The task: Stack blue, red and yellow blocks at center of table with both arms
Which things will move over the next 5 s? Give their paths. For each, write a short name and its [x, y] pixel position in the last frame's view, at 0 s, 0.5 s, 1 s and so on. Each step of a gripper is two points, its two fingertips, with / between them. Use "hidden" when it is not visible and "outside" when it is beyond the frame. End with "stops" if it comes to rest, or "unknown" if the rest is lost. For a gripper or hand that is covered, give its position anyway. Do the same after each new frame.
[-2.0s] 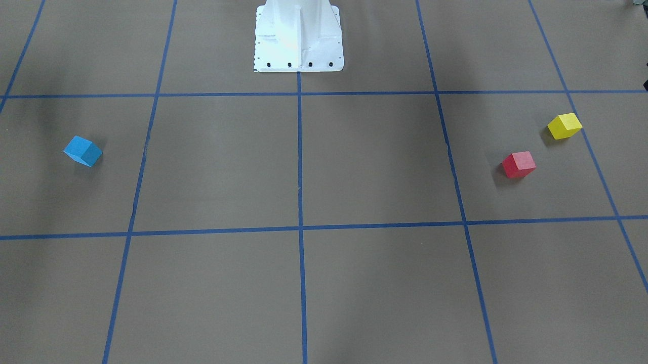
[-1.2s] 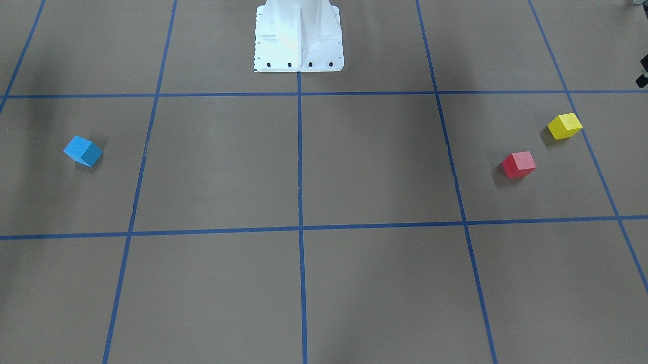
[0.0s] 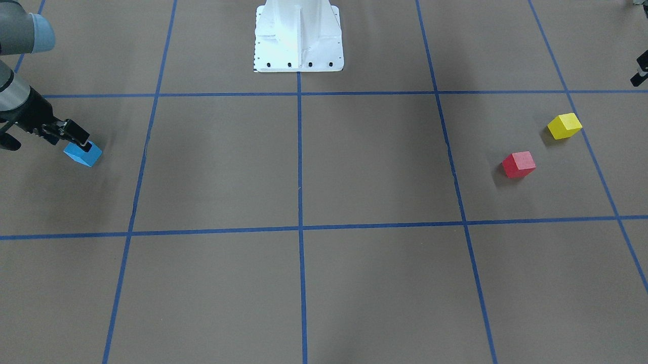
blue block: [83, 152] [84, 152] [90, 154] [154, 162] [206, 168] [255, 173] [303, 178] stops
robot's left gripper: outside/[635, 84] outside/[635, 84] outside/[635, 85] outside/[635, 85] outside/[635, 86] outside/[634, 85] outside/[631, 84] outside/[631, 84] outside/[631, 85] outside/[622, 93] [605, 112]/[570, 112]
robot's right gripper: [89, 150]/[59, 143] [96, 152]/[66, 144] [97, 156]/[79, 151] [147, 163]/[130, 159] [257, 170]/[237, 167] [300, 179]/[280, 178] [307, 182]/[287, 181] [310, 180]/[290, 180] [317, 178]/[290, 178] [307, 179]/[272, 178] [251, 174]/[214, 174]

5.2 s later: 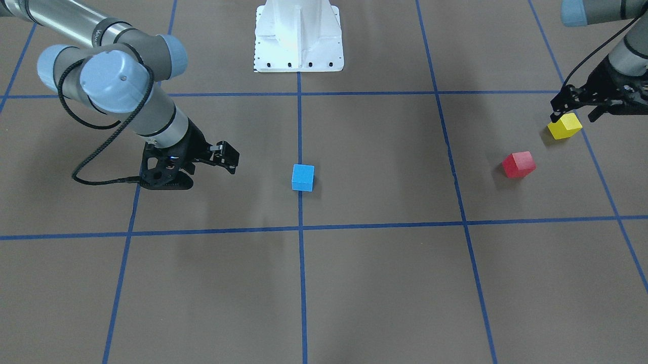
red block: [518, 165] [518, 165] [518, 164] [517, 163] [494, 164] [420, 158] [330, 147] [304, 160] [297, 167] stops
robot's left gripper: [589, 120]/[554, 121] [547, 150]/[514, 152] [535, 160]/[503, 162] [530, 163]/[503, 164] [505, 160]/[487, 159] [425, 159]/[404, 159] [326, 142]/[304, 141] [304, 159]/[282, 158] [310, 169]/[288, 167] stops
robot's right gripper: [233, 171]/[196, 172] [213, 168]/[175, 169] [211, 169]/[174, 169] [213, 168]/[176, 169] [211, 169]/[173, 170] [168, 172]/[129, 174] [142, 180]/[103, 182] [139, 183]/[100, 185] stops

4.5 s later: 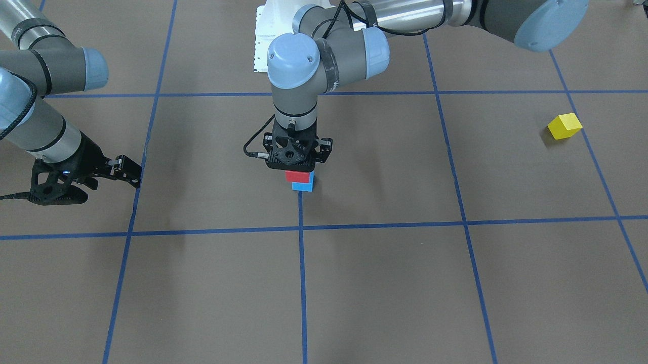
robot's left gripper: [310, 170]/[287, 168] [310, 172]/[288, 170] [311, 171]/[289, 169] [310, 170]/[289, 167] [311, 170]/[289, 168] [312, 170]/[291, 168] [314, 171]/[292, 168] [315, 170]/[293, 168] [319, 167]/[283, 163] [318, 153]/[279, 149] [394, 138]/[355, 133]

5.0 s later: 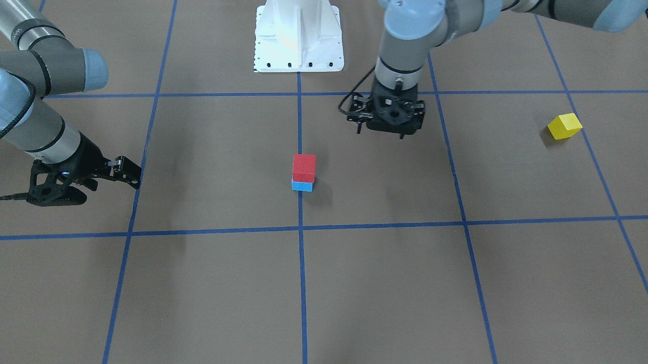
yellow block: [564, 126] [564, 126] [564, 126] [564, 126] [564, 126] [564, 126] [564, 126] [564, 126] [563, 126] [561, 125] [546, 127]
robot's left gripper: [400, 138]/[361, 133] [504, 140]/[466, 134] [580, 149]/[546, 143] [604, 141]/[571, 138] [600, 138]/[570, 138] [596, 135]/[569, 138] [593, 135]/[567, 139] [591, 133]/[565, 137] [585, 130]/[560, 133] [577, 129]/[553, 132] [563, 128]/[548, 129]

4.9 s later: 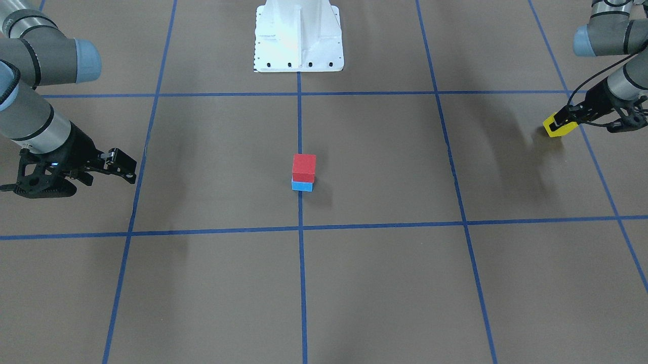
yellow block: [560, 124] [499, 134] [432, 143] [315, 145] hidden hidden hidden hidden hidden hidden hidden
robot's left gripper: [566, 128]/[551, 130] [530, 133]/[514, 130] [440, 147]/[419, 144] [328, 151]/[304, 147] [311, 165]/[288, 162] [311, 165]/[288, 163] stops
robot's right gripper: [133, 180]/[94, 182] [132, 181]/[92, 183] [93, 190]/[51, 190] [33, 190]/outside [21, 185]/outside stops

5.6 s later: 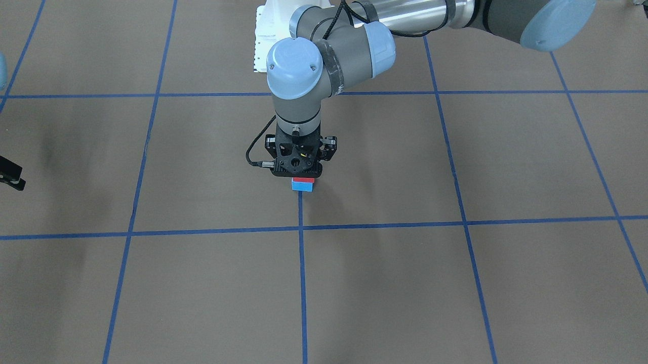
robot's left gripper: [314, 167]/[291, 166] [314, 166]/[291, 166] [321, 162]/[282, 160] [357, 129]/[314, 126] [524, 139]/[480, 132] outside/[612, 132] outside outside outside outside outside
robot's right gripper: [22, 186]/outside [22, 186]/outside [21, 186]/outside [8, 186]/outside outside outside outside outside outside outside outside

